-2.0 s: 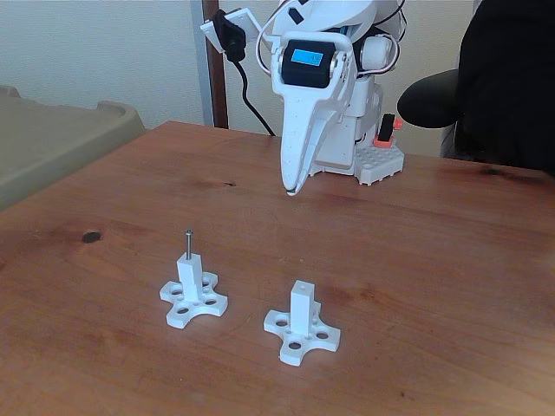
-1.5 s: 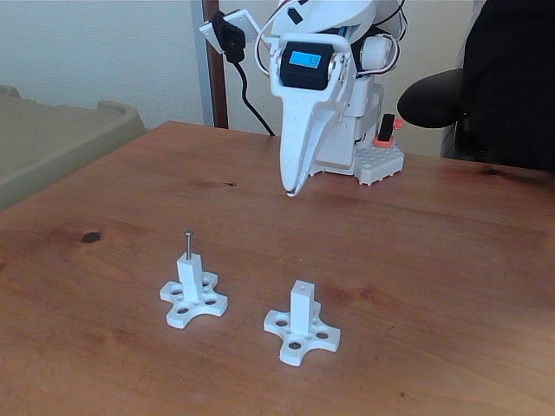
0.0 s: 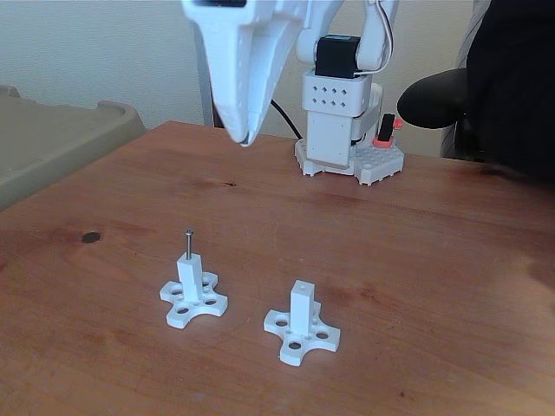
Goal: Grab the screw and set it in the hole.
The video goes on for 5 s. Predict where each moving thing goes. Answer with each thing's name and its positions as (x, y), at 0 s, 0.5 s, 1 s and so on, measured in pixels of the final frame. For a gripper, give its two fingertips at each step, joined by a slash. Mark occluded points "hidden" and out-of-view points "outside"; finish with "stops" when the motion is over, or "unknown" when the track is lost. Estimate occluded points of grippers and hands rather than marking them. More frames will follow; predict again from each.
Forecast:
gripper: (240, 144)/(240, 144) (204, 177)/(204, 177) (199, 190)/(197, 190) (198, 197)/(185, 201) (194, 210)/(178, 217) (201, 218)/(185, 226) (198, 222)/(182, 229) (197, 227)/(181, 235) (195, 232)/(179, 240) (197, 238)/(181, 246) (194, 242)/(178, 250)

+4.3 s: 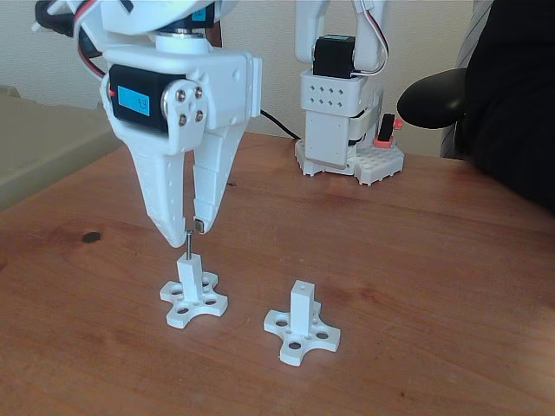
gripper: (197, 237)/(182, 246) (195, 242)/(179, 251) (191, 241)/(175, 249) (191, 241)/(175, 249) (191, 241)/(175, 249) (197, 246)/(182, 255) (195, 248)/(179, 257) (195, 248)/(181, 256) (194, 247)/(184, 253) (185, 247)/(174, 253) (185, 247)/(176, 251)

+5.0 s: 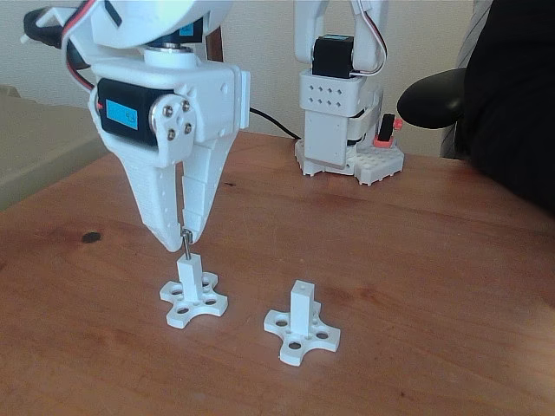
silver screw: (186, 246) (187, 246) (188, 246) (188, 245) (179, 244) (208, 237) (258, 240) (288, 244) (298, 249) (303, 252) (306, 258)
gripper: (185, 247)/(176, 251) (188, 247)/(179, 252) (188, 247)/(183, 249) (188, 246)/(186, 247) (181, 239)/(179, 240) (207, 233)/(205, 234) (262, 231)/(261, 233) (290, 236)/(289, 238) (304, 244)/(304, 245) (305, 248)/(305, 249) (309, 253)/(308, 254)

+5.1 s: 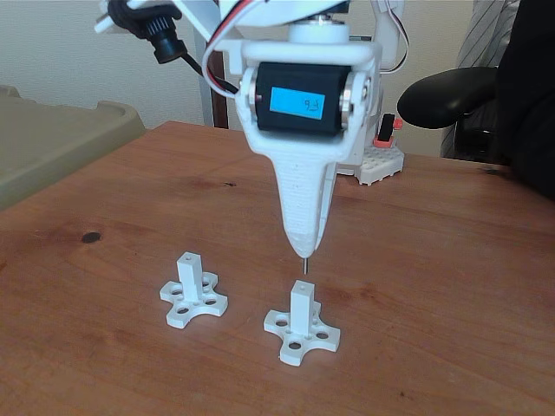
silver screw: (306, 259) (306, 268) (305, 270) (304, 273) stops
gripper: (309, 254)/(308, 255) (310, 262)/(309, 263) (309, 264)/(308, 266) (309, 270)/(308, 271) (309, 270)/(308, 272) (309, 270)/(309, 272) (308, 274)/(307, 275) (300, 273)/(299, 274) (304, 273)/(303, 275) stops

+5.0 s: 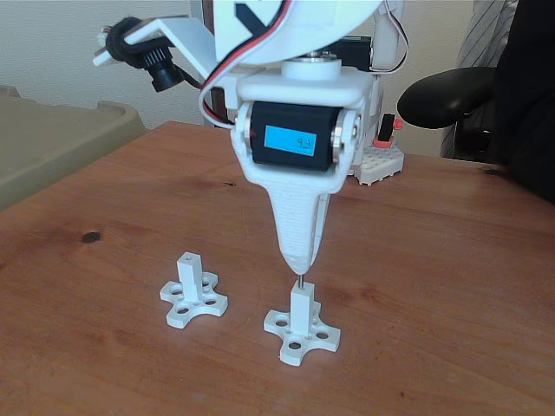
gripper: (306, 269)/(305, 271) (310, 270)/(309, 271) (309, 273)/(309, 275) (309, 277)/(308, 280) (310, 280)/(303, 295) (313, 266)/(302, 291) (268, 241)/(246, 264) (261, 202)/(255, 206) (279, 191)/(279, 191) (296, 191)/(296, 191) (293, 183)/(293, 183)

